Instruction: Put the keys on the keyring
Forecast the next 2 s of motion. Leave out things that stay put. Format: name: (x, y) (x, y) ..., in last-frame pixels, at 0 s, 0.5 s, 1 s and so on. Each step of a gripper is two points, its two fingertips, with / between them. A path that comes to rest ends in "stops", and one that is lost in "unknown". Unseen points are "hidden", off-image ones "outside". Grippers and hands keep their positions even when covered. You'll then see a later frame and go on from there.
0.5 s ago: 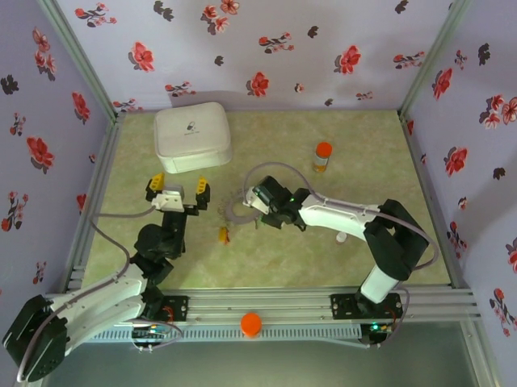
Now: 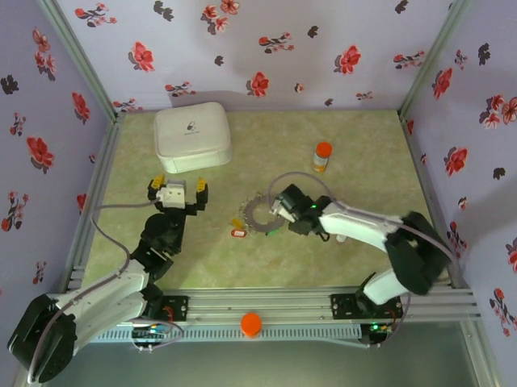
robot's left gripper: (165, 175)/(199, 178) (130, 182)/(163, 176) (131, 197)/(161, 192) (137, 191)/(165, 187) (137, 187)/(166, 183)
robot's right gripper: (301, 222)/(307, 209) (346, 185)/(368, 185) (355, 180)/(377, 185) stops

